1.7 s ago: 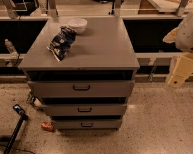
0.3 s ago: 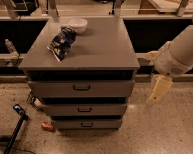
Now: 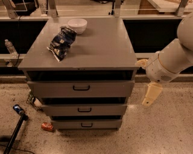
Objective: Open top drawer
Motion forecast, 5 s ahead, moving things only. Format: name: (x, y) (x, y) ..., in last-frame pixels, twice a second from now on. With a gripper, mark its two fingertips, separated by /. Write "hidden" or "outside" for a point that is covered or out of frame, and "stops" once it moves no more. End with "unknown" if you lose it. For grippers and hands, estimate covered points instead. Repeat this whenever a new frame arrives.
robot gripper with yellow fingers: (136, 64)/(144, 105) (133, 66)/(143, 107) (128, 72)/(138, 111) (121, 79)/(130, 117) (116, 81)/(123, 119) (112, 81)/(118, 118) (111, 81)/(115, 115) (109, 77)/(113, 111) (106, 76)/(111, 109) (104, 77)/(108, 105) (103, 80)/(105, 98)

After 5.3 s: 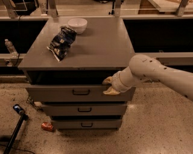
gray drawer with black handle: (81, 86) (80, 92) (80, 94) (79, 95) (79, 95) (79, 95) (79, 95) (79, 95) (79, 95) (79, 98) (78, 101)
robot gripper with yellow fingers: (103, 83)/(103, 93) (104, 93)/(105, 99) (104, 92)/(106, 103) (103, 86)/(108, 105) (101, 80)/(109, 107) (103, 87)/(104, 96) (103, 91)/(104, 92) (102, 94)/(103, 96) (101, 98)/(102, 100) (103, 105)/(104, 106) (106, 111)/(107, 112)

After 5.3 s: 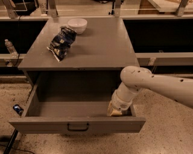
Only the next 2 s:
gray drawer with black handle: (78, 103) (78, 106) stops
robot gripper with yellow fingers: (108, 115)/(109, 117) (109, 121)/(111, 122) (109, 119)/(110, 121) (108, 108)/(109, 109) (108, 98)/(109, 100)

